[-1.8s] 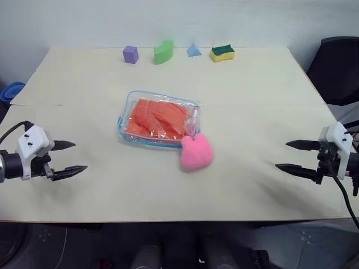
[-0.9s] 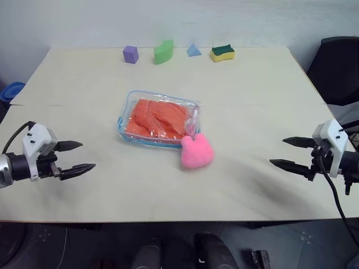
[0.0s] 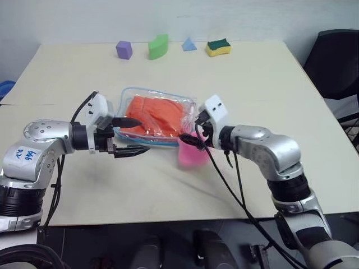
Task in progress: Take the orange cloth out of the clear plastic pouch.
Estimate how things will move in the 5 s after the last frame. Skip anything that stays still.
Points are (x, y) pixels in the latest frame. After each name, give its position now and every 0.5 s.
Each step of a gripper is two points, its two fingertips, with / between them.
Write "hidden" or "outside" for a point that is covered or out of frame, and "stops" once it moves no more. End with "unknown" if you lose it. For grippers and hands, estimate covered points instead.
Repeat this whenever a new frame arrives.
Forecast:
pink plush charm: (193, 150) (193, 150) (195, 149) (194, 149) (194, 149) (195, 149) (173, 154) (169, 158) (186, 156) (190, 154) (192, 151)
pink toothbrush in clear wrapper: (188, 120) (188, 119) (213, 104) (273, 133) (299, 147) stops
left gripper: (142, 123)/(150, 148) (140, 124)/(149, 149) (149, 120)/(158, 145) (159, 123)/(164, 148) (155, 127)/(159, 152) (142, 126)/(148, 151) (139, 126)/(146, 152) (153, 135)/(158, 161) (169, 140)/(173, 166) (168, 135)/(172, 160) (176, 129)/(179, 156)
right gripper: (195, 119)/(178, 136) (188, 122)/(181, 126) (214, 105)/(212, 108) (268, 140)/(265, 142) (301, 133)/(277, 150) (214, 143)/(199, 159) (187, 151)/(175, 162) (182, 153)/(172, 168) (192, 144)/(185, 164) (185, 141)/(177, 160) (187, 129)/(176, 149)

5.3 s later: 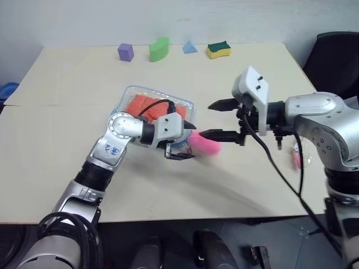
pink plush charm: (204, 143) (201, 150) (190, 154) (172, 168) (168, 166) (170, 165) (170, 165) (159, 166) (157, 164) (158, 164) (142, 156)
left gripper: (197, 128)/(196, 156) (204, 137)/(200, 165) (155, 122)/(158, 149) (131, 123)/(139, 149) (147, 132)/(152, 158) (159, 144)/(162, 168) (167, 158)/(169, 178) (153, 163)/(156, 172) (151, 160)/(155, 169) (152, 160)/(155, 169) (134, 152)/(138, 160)
right gripper: (208, 108)/(199, 133) (223, 134)/(215, 159) (201, 142)/(193, 159) (180, 162)/(176, 167) (177, 159)/(170, 170) (185, 147)/(179, 165) (189, 133)/(188, 153) (176, 133)/(178, 146) (172, 133)/(175, 150) (169, 135)/(171, 147) (181, 136)/(183, 140)

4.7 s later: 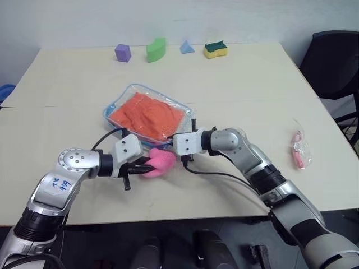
clear plastic pouch with blue trim: (148, 116) (162, 118) (177, 129) (177, 131) (181, 131) (185, 132) (190, 133) (196, 134) (200, 134) (202, 134) (204, 134)
orange cloth: (147, 117) (160, 118) (176, 132) (177, 133) (181, 133) (184, 132) (189, 134) (194, 135) (197, 134) (199, 134) (206, 142)
pink plush charm: (158, 163) (131, 151) (99, 142) (119, 155) (121, 155) (124, 155) (131, 159) (136, 160) (141, 159) (145, 158) (152, 160)
pink toothbrush in clear wrapper: (299, 148) (299, 148) (299, 148) (301, 149) (313, 150) (326, 152) (328, 152) (328, 152) (328, 152) (329, 153) (331, 154)
left gripper: (152, 159)/(155, 168) (122, 147)/(127, 154) (90, 138)/(97, 145) (112, 148)/(123, 162) (135, 142)/(140, 155) (159, 137)/(158, 149) (173, 137)/(174, 141) (183, 135)/(186, 138) (187, 133)/(190, 136) (190, 129)/(194, 132) (194, 131)/(196, 134)
right gripper: (167, 137)/(169, 143) (191, 135)/(192, 138) (214, 143)/(214, 146) (219, 136)/(218, 161) (219, 146)/(215, 172) (219, 157)/(212, 183) (210, 152)/(205, 169) (197, 148)/(192, 157) (193, 145)/(189, 153) (195, 145)/(193, 150) (208, 154)/(208, 157)

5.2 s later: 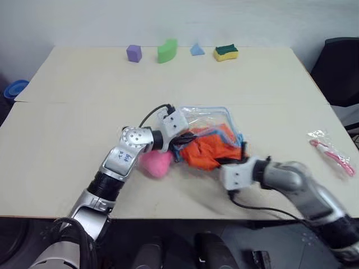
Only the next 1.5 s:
clear plastic pouch with blue trim: (205, 134) (192, 131) (187, 143) (183, 140)
orange cloth: (209, 147) (255, 170) (253, 138) (255, 139)
pink plush charm: (155, 162) (143, 166) (138, 176) (136, 174)
left gripper: (195, 134)/(197, 137) (174, 139)/(176, 142) (166, 155)/(169, 160) (150, 141)/(157, 154)
right gripper: (215, 159)/(217, 162) (267, 176)/(268, 179) (257, 144)/(252, 150) (279, 147)/(264, 166)

